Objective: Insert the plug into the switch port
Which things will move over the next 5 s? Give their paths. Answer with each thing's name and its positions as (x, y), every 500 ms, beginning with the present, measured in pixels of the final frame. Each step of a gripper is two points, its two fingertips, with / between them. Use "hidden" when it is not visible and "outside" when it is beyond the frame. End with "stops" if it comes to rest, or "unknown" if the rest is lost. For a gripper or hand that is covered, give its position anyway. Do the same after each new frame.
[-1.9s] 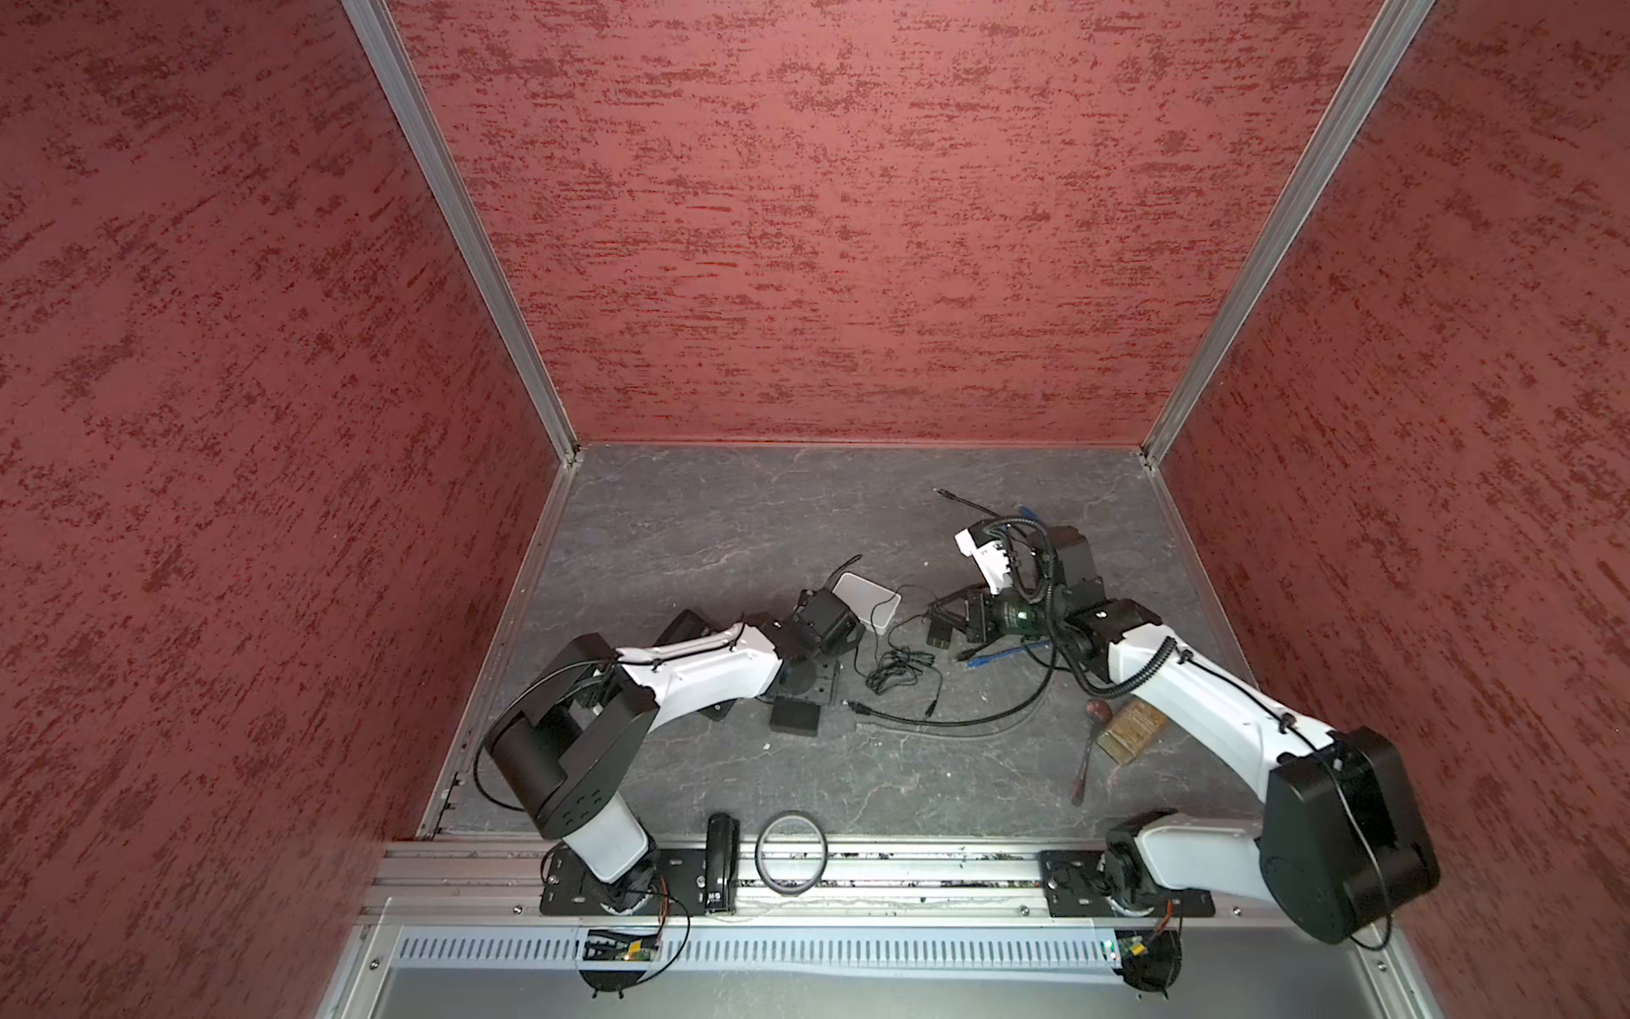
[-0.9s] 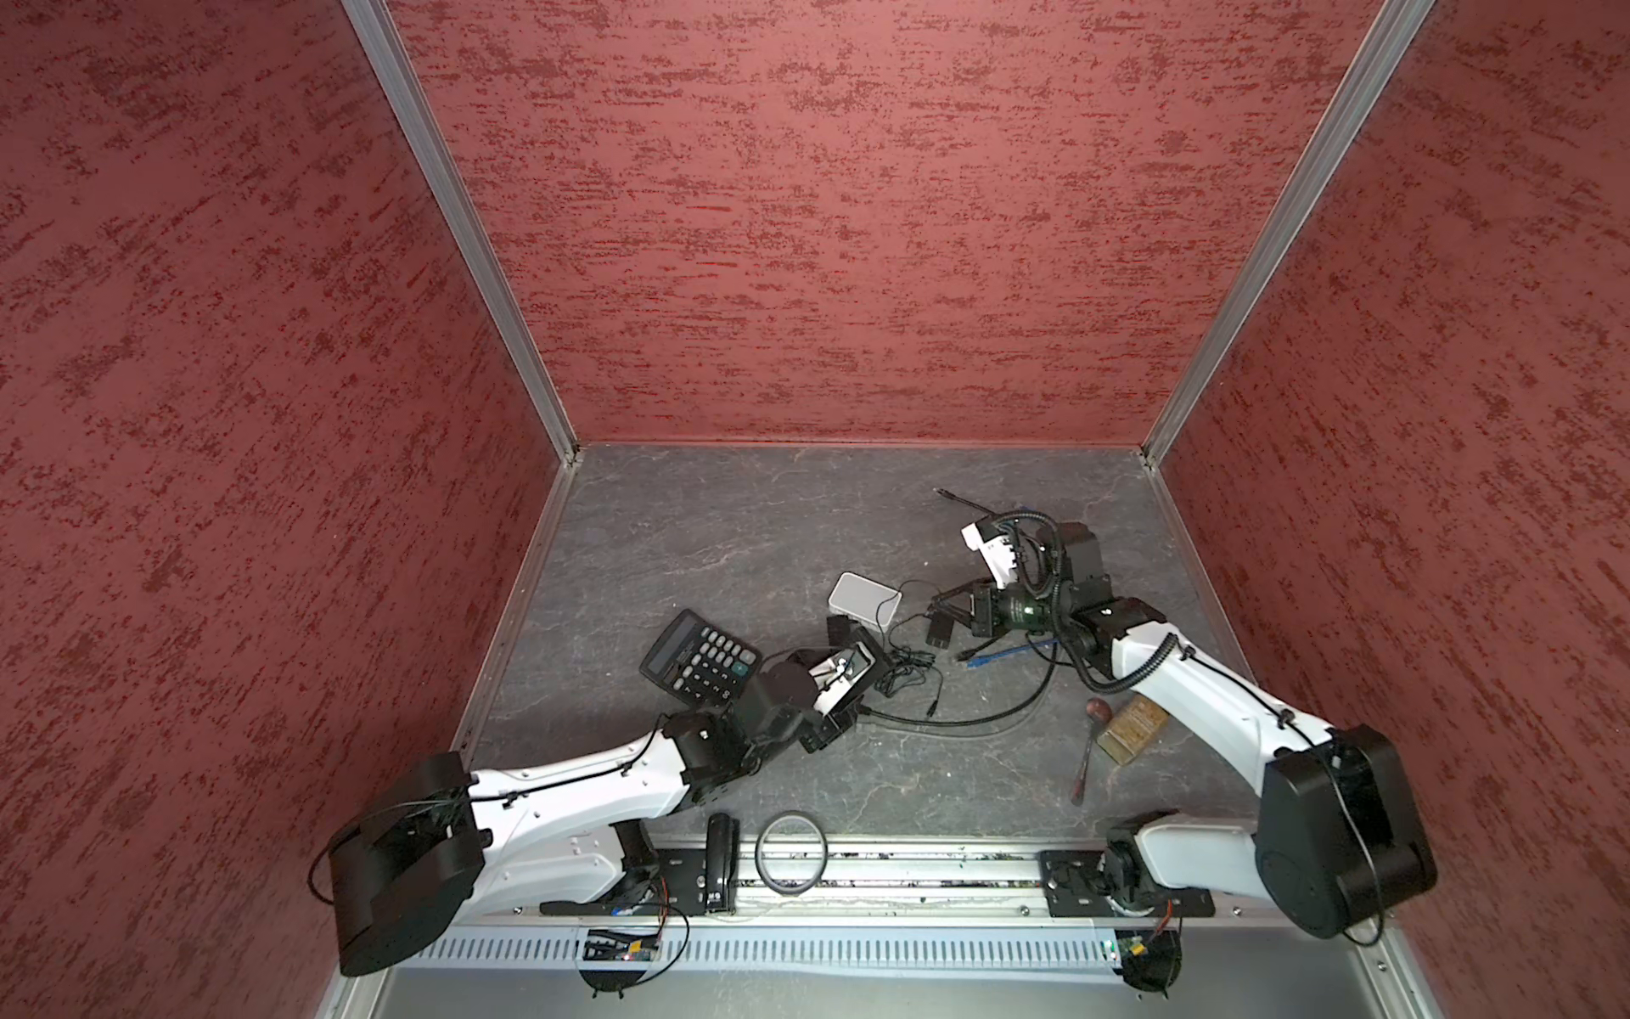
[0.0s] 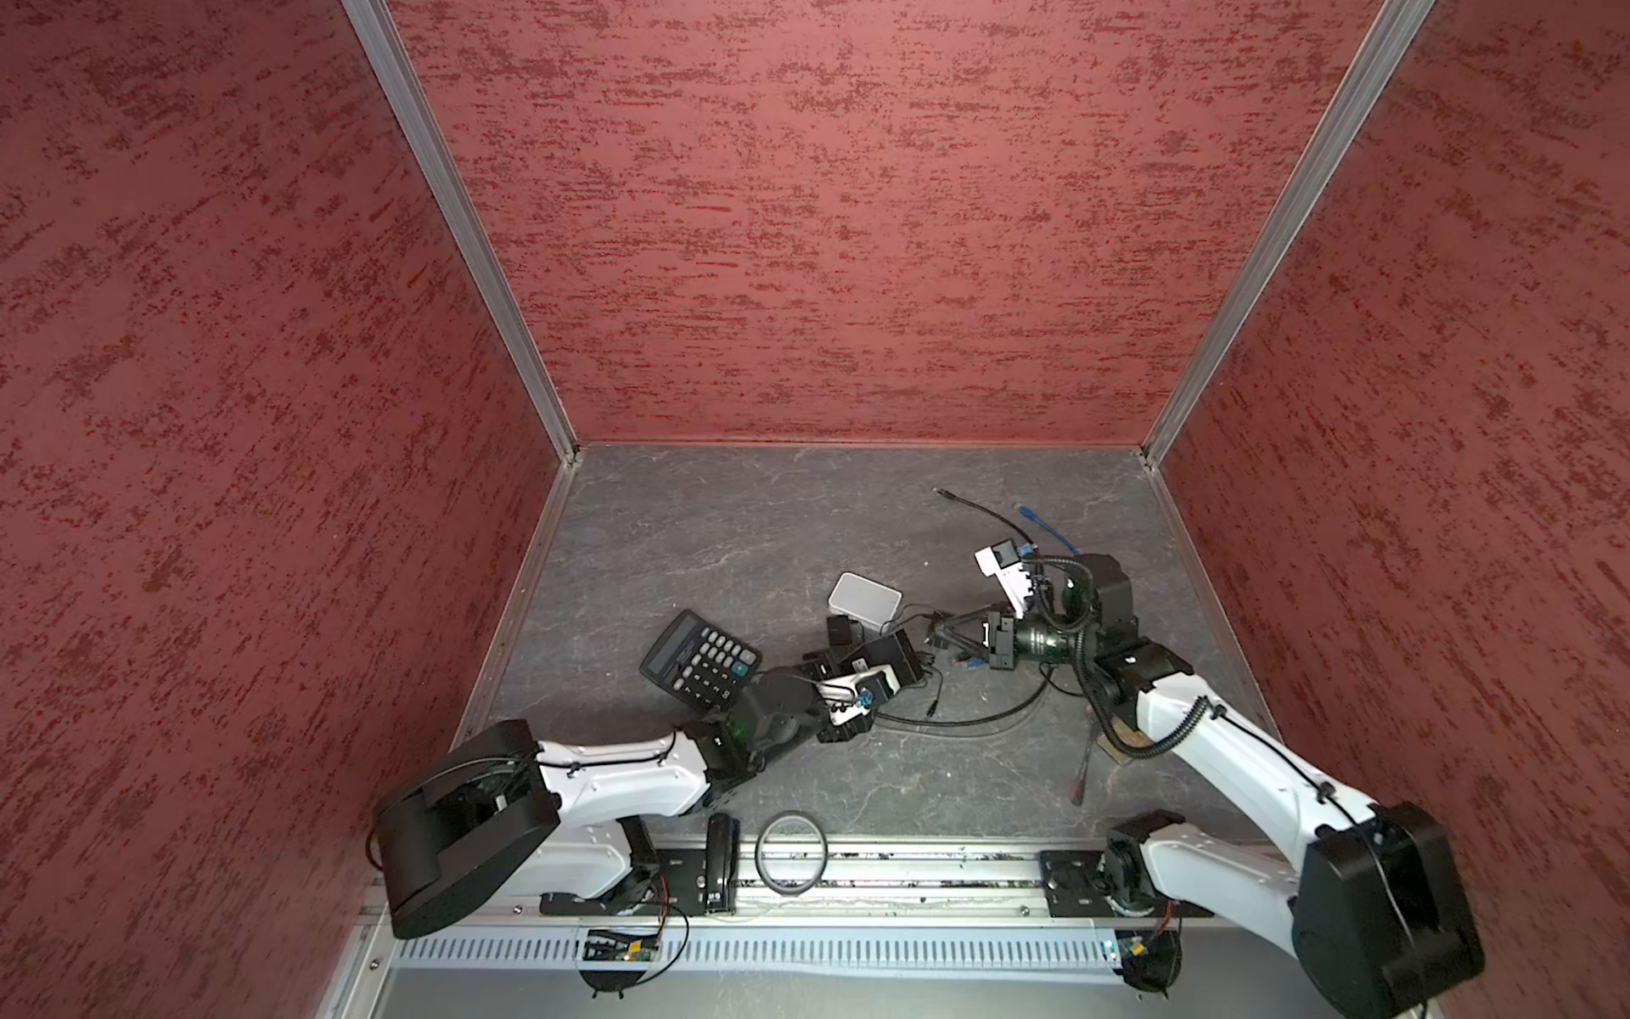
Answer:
black network switch: (881, 665) (884, 660) (888, 654) (889, 652) (891, 650) (899, 635) (904, 625) (907, 613) (910, 600) (915, 588) (917, 586)
robot's left gripper: (862, 645)/(882, 689) (865, 639)/(886, 683) (877, 637)/(897, 681) (875, 635)/(896, 679) (878, 633)/(900, 677) (883, 621)/(908, 663) (890, 611)/(915, 652) (891, 601)/(918, 642) (898, 583)/(928, 622) (901, 571)/(933, 610) (906, 566)/(940, 606)
robot's right gripper: (936, 628)/(936, 627) (934, 631)/(935, 630) (932, 628)/(933, 627) (931, 629)/(932, 629) (932, 624)/(932, 623) (933, 609)/(934, 608) (936, 599)/(937, 598) (936, 588)/(937, 587) (941, 570)/(942, 570) (944, 555)/(945, 555) (951, 549)/(952, 548)

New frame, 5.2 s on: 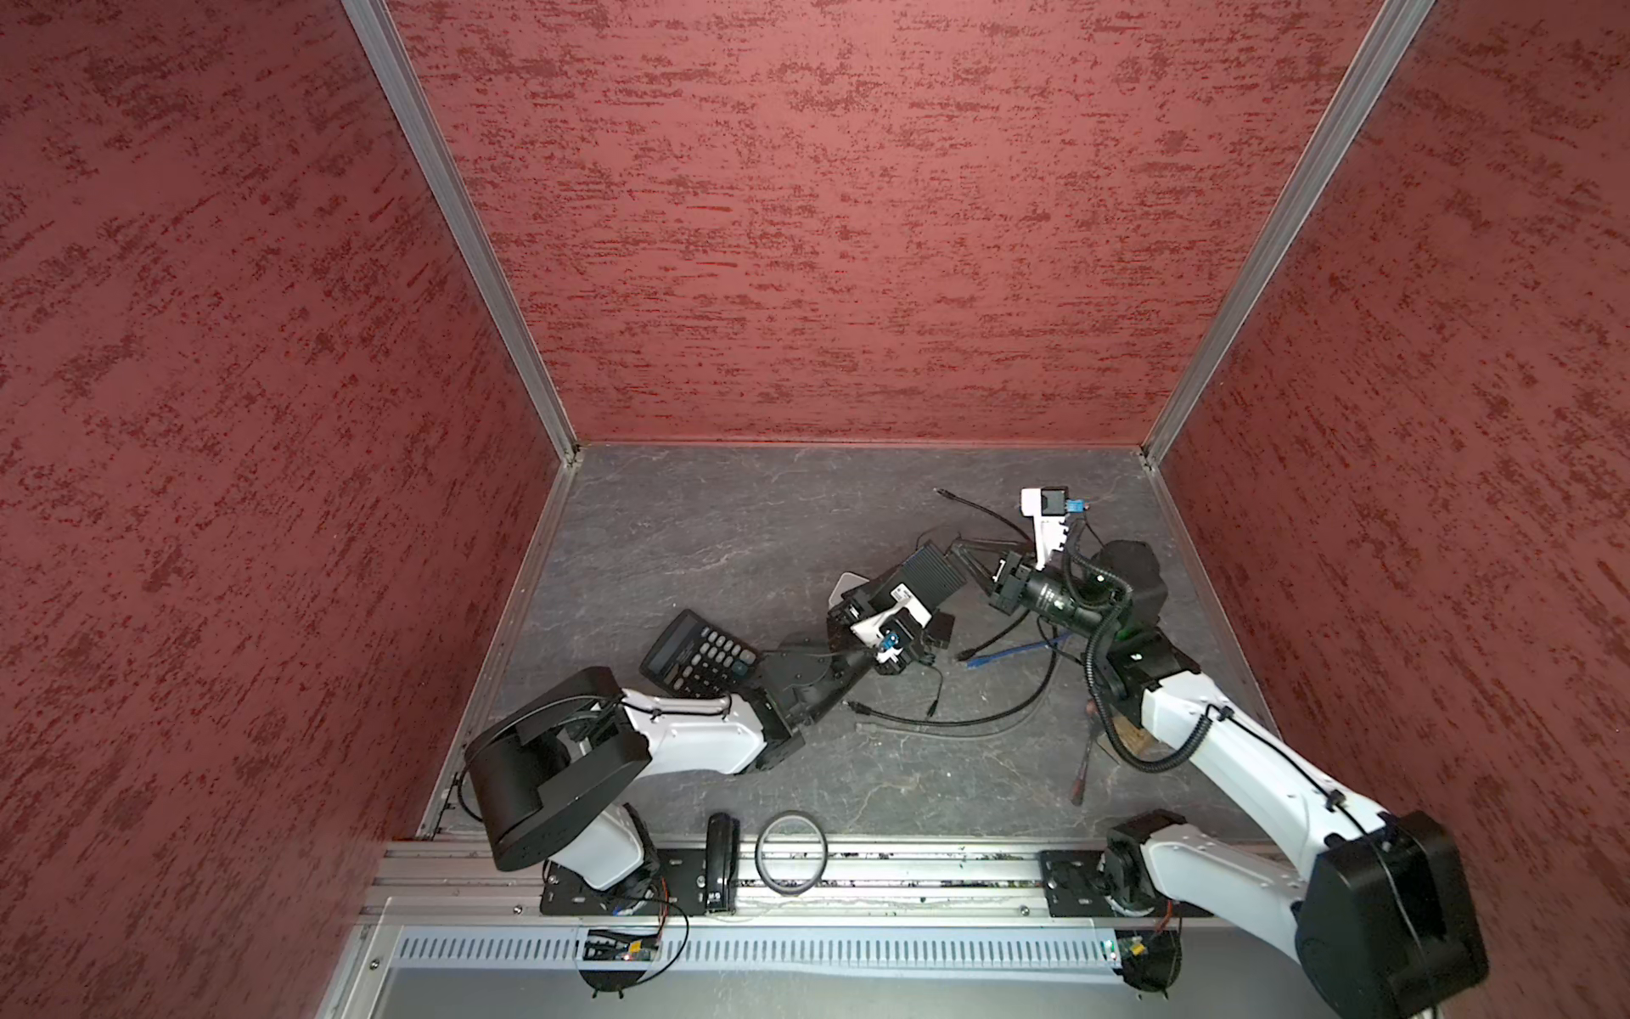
black network switch: (917, 586) (895, 624) (880, 661) (879, 679) (881, 682) (871, 696) (850, 721) stops
robot's left gripper: (903, 568)/(936, 607) (881, 602)/(912, 640) (863, 652)/(894, 687) (864, 660)/(896, 692) (868, 660)/(899, 691) (869, 654)/(902, 686) (861, 668)/(896, 704) (854, 667)/(889, 704) (836, 669)/(871, 708) stops
robot's right gripper: (948, 548)/(949, 547) (924, 582)/(925, 582) (903, 630)/(904, 630) (901, 636)/(902, 636) (904, 635)/(905, 636) (906, 631)/(908, 631) (883, 642)/(885, 642) (888, 635)/(889, 636) (902, 624)/(903, 624) stops

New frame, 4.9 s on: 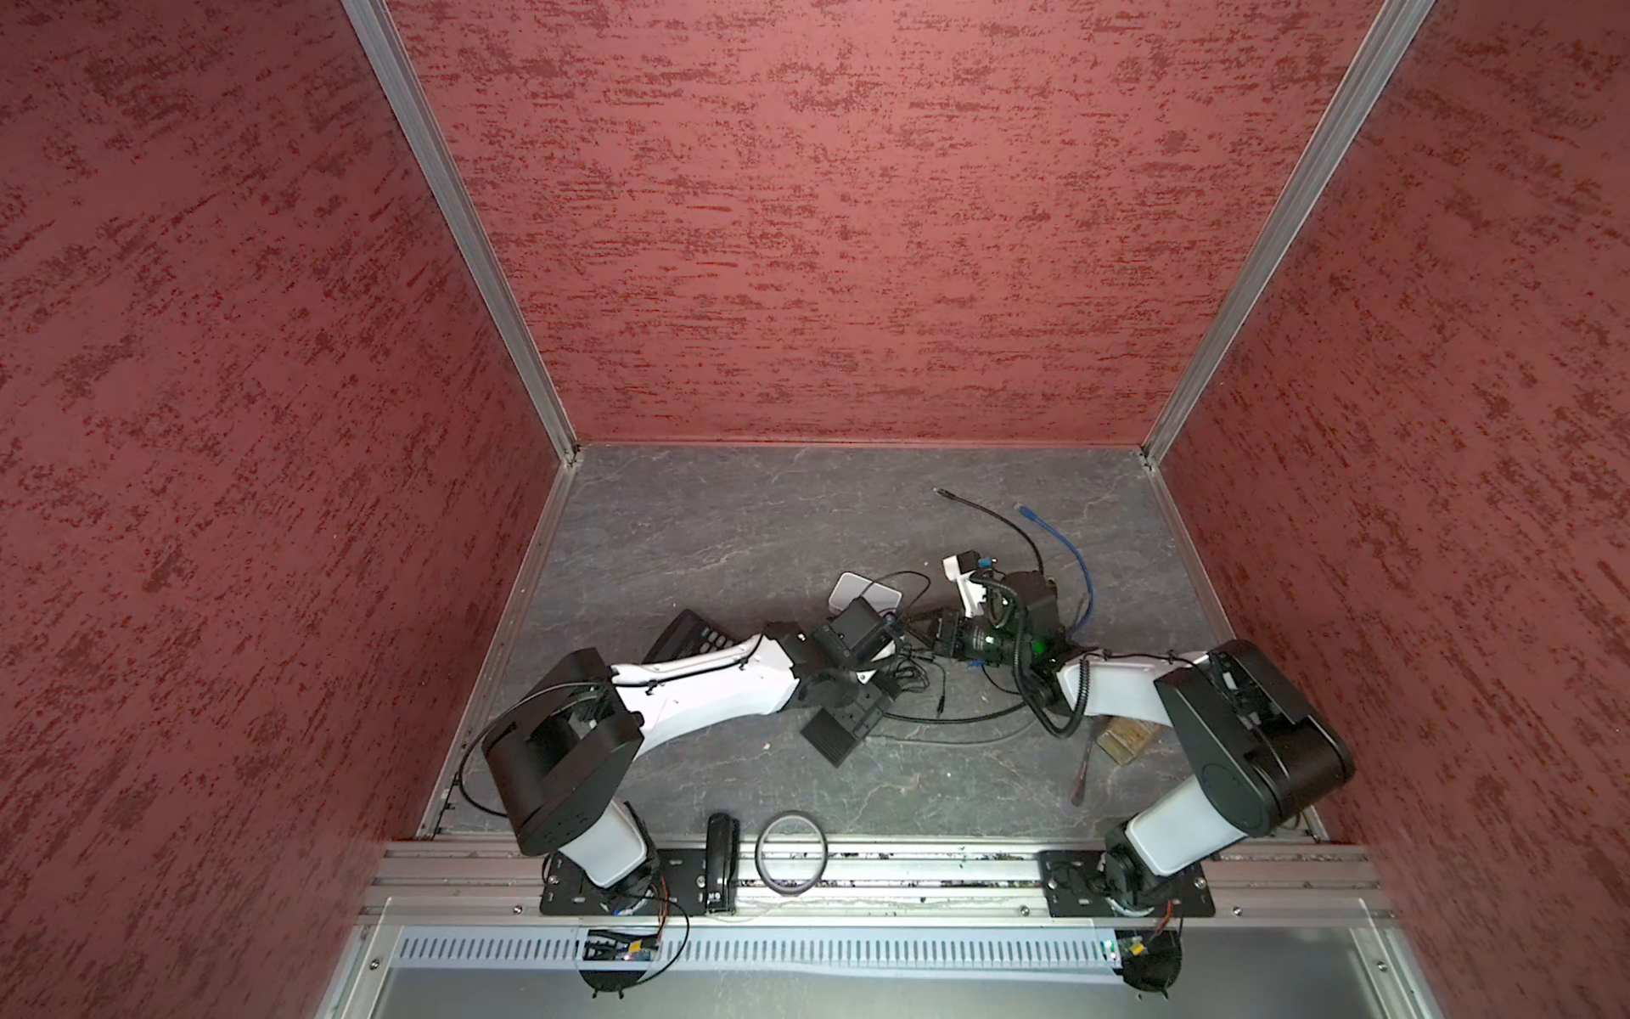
black network switch: (843, 723) (843, 723) (843, 723) (843, 719) (843, 717) (843, 699) (854, 686) (870, 680) stops
robot's left gripper: (838, 676)/(876, 713) (830, 674)/(880, 715) (823, 694)/(870, 733) (829, 700)/(864, 727) (828, 699)/(865, 727) (826, 689)/(861, 715) (847, 660)/(878, 695) (867, 643)/(893, 684) stops

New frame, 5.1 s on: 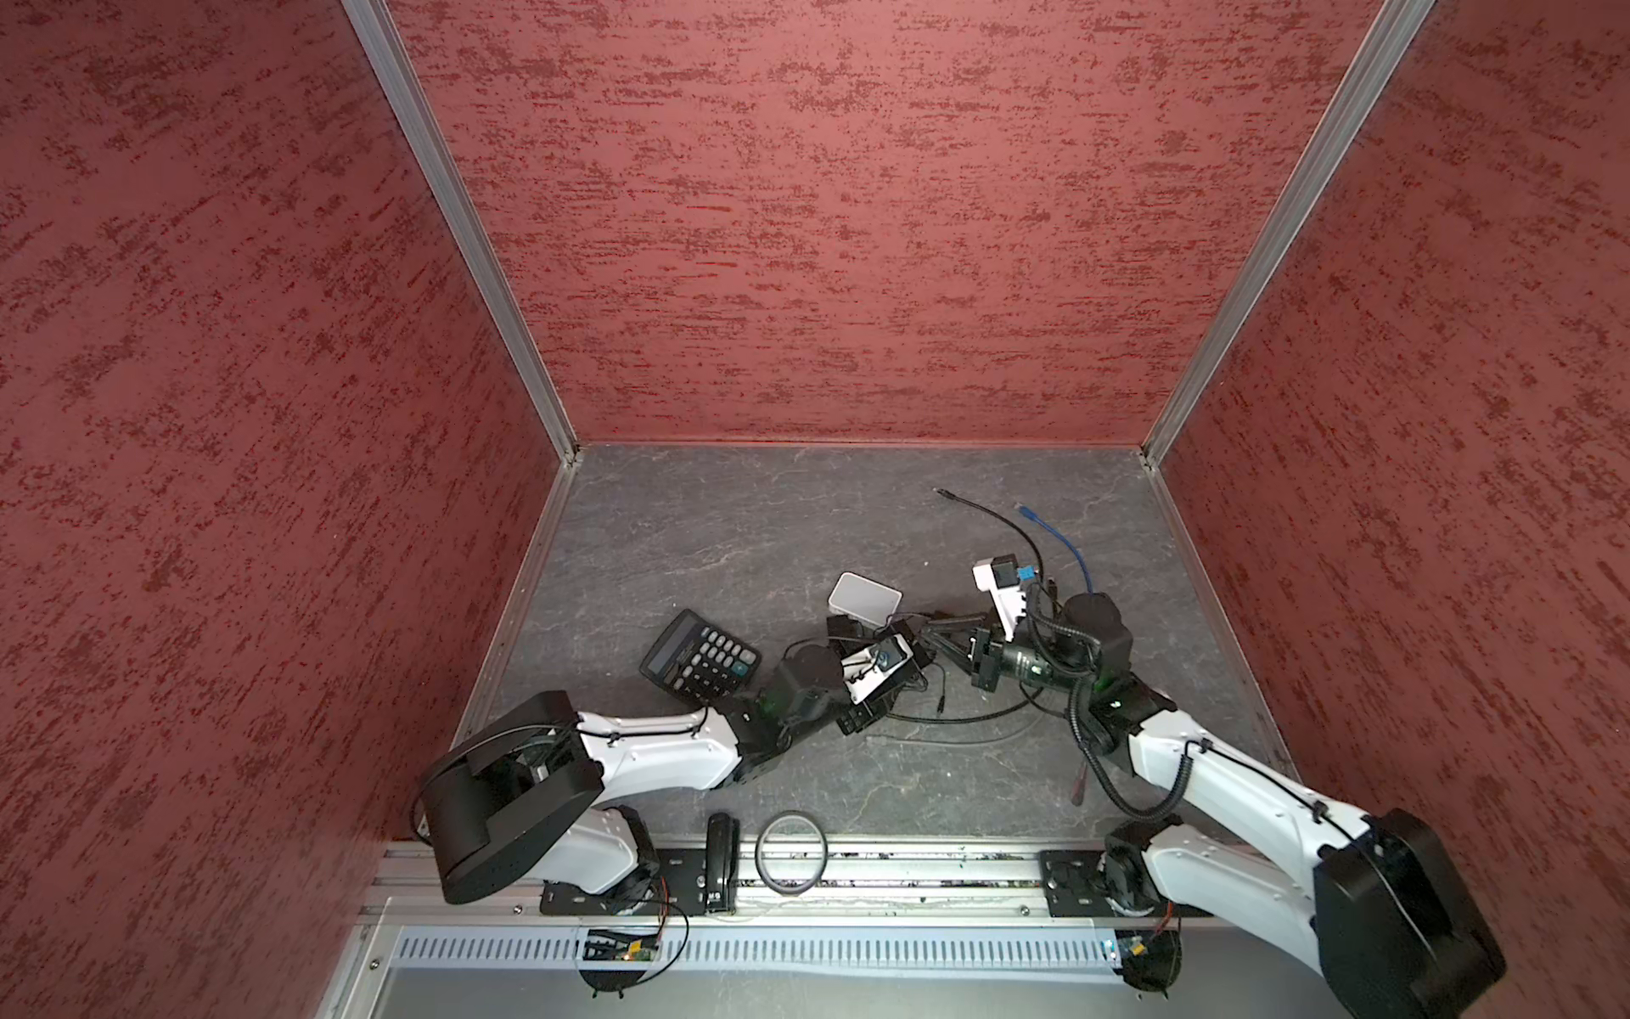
robot's left gripper: (875, 642)/(901, 683) (876, 643)/(901, 684) (876, 639)/(903, 678) (873, 629)/(900, 669) (874, 613)/(903, 651) (874, 610)/(904, 648) (876, 608)/(905, 646) (872, 605)/(901, 643) (863, 610)/(892, 649) stops
robot's right gripper: (920, 631)/(920, 630) (916, 629)/(917, 628) (912, 624)/(913, 623) (908, 617)/(909, 616) (900, 602)/(901, 600) (900, 599)/(901, 597) (901, 598)/(902, 597) (898, 596)/(899, 595) (893, 600)/(895, 598) (879, 602)/(880, 600) (876, 602)/(877, 600)

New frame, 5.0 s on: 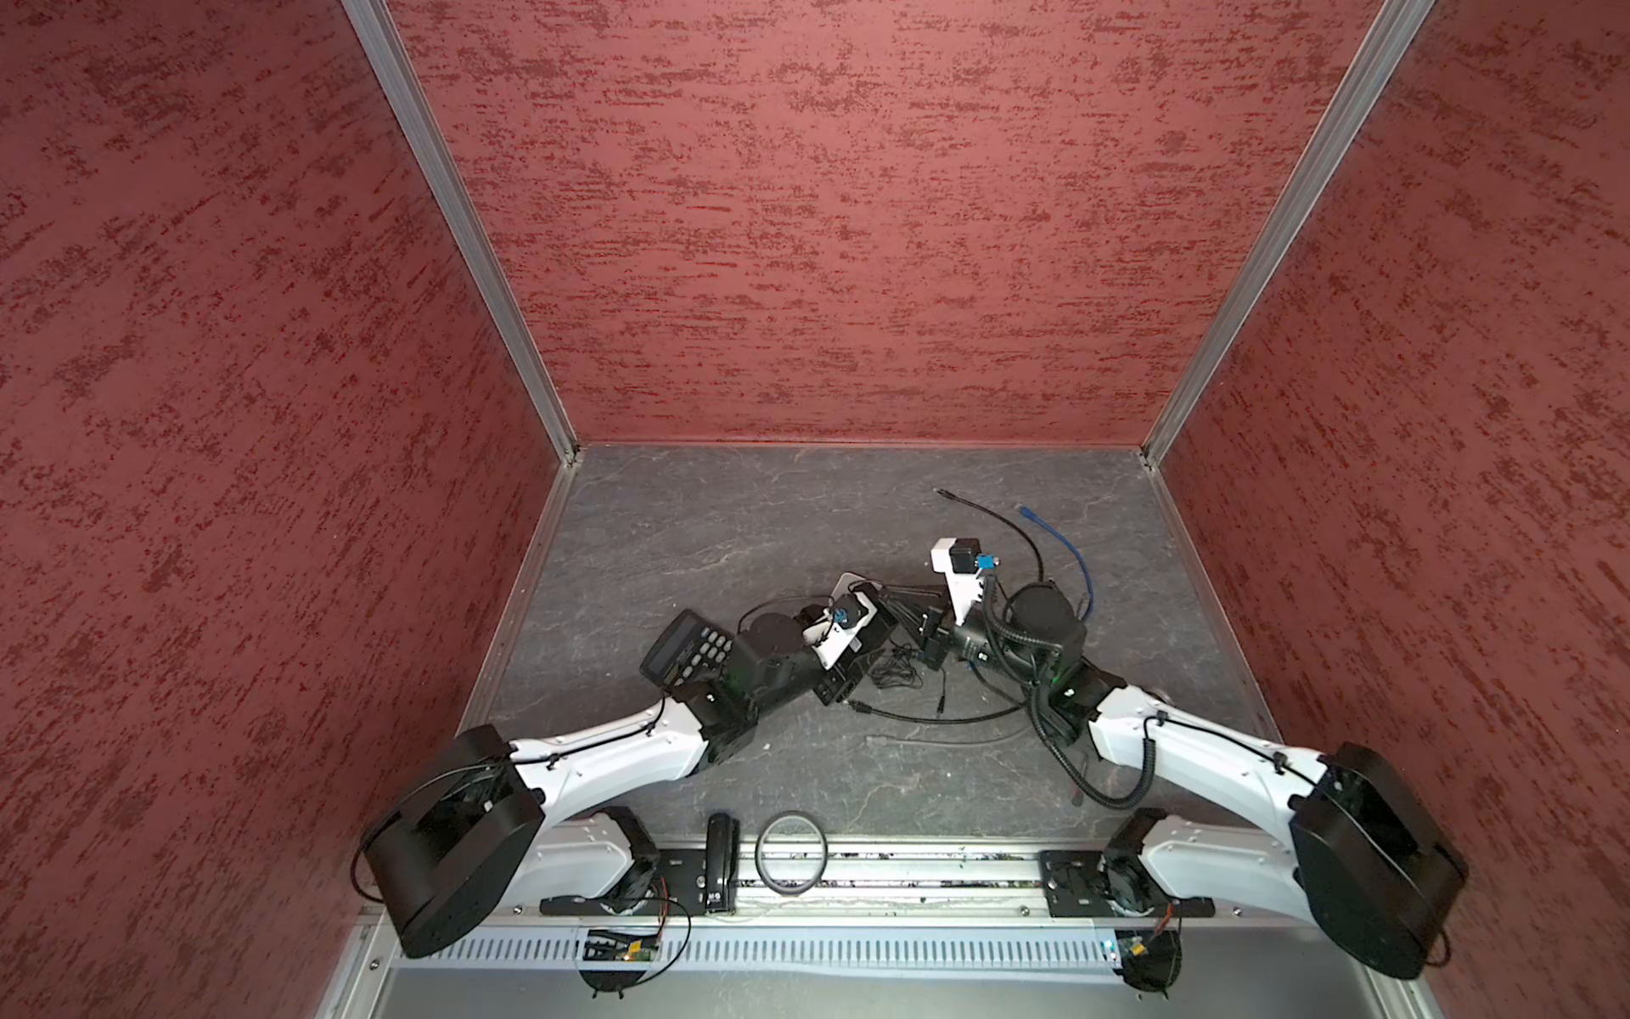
black network switch: (851, 652) (848, 648) (832, 646) (825, 662) (847, 662) (833, 687) stops
robot's left gripper: (852, 609)/(882, 646) (842, 615)/(873, 648) (815, 613)/(852, 636) (818, 647)/(851, 667) (841, 634)/(866, 669) (836, 673)/(845, 715) (832, 684)/(839, 726) (829, 674)/(839, 726) (832, 637)/(852, 700) (784, 616)/(839, 650) (729, 621)/(790, 615)
robot's right gripper: (876, 602)/(877, 600) (874, 599)/(882, 593) (909, 607)/(943, 594) (923, 595)/(964, 585) (931, 604)/(972, 596) (922, 613)/(962, 605) (919, 619)/(959, 612) (916, 625)/(956, 617) (911, 616)/(949, 600) (894, 641)/(918, 610) (856, 694)/(870, 647)

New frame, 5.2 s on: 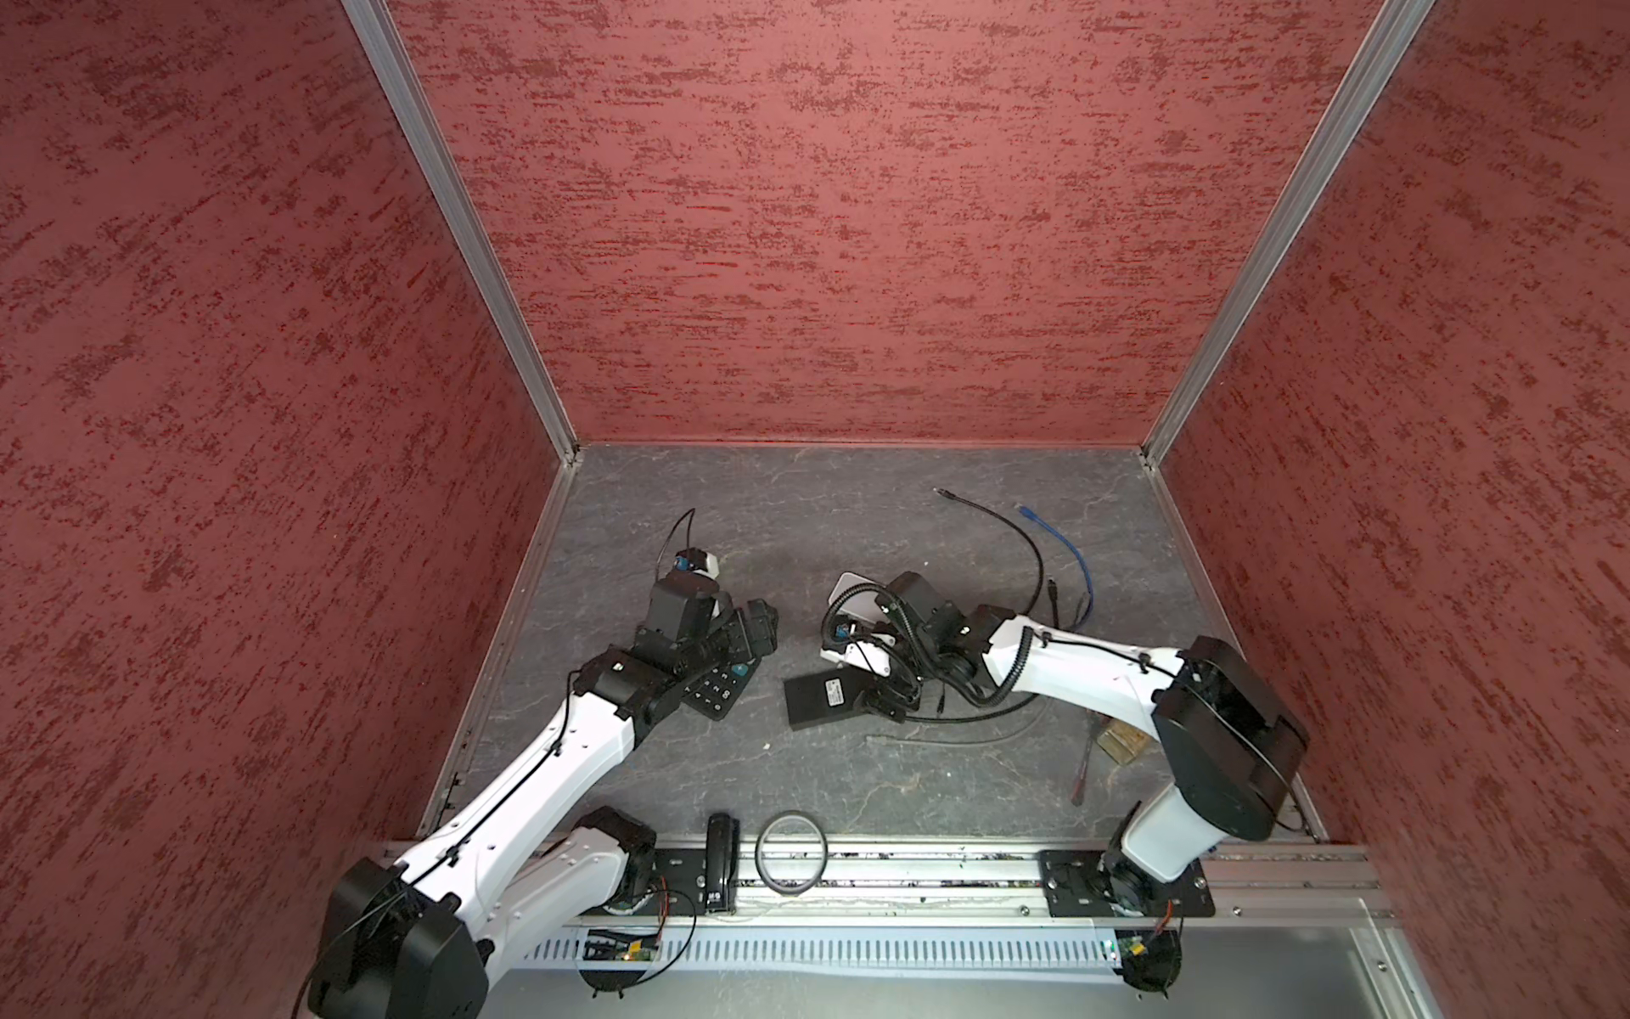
black network switch: (830, 695) (830, 695) (829, 692) (826, 686) (820, 678) (813, 671) (806, 667) (802, 667) (795, 668) stops
robot's right gripper: (857, 707)/(866, 658) (851, 705)/(854, 654) (857, 719)/(858, 667) (854, 711)/(855, 669) (837, 678)/(859, 645) (808, 687)/(842, 669) (796, 682)/(834, 668) (784, 677)/(823, 659) (800, 705)/(833, 686) (775, 708)/(803, 685) (800, 648)/(829, 632)

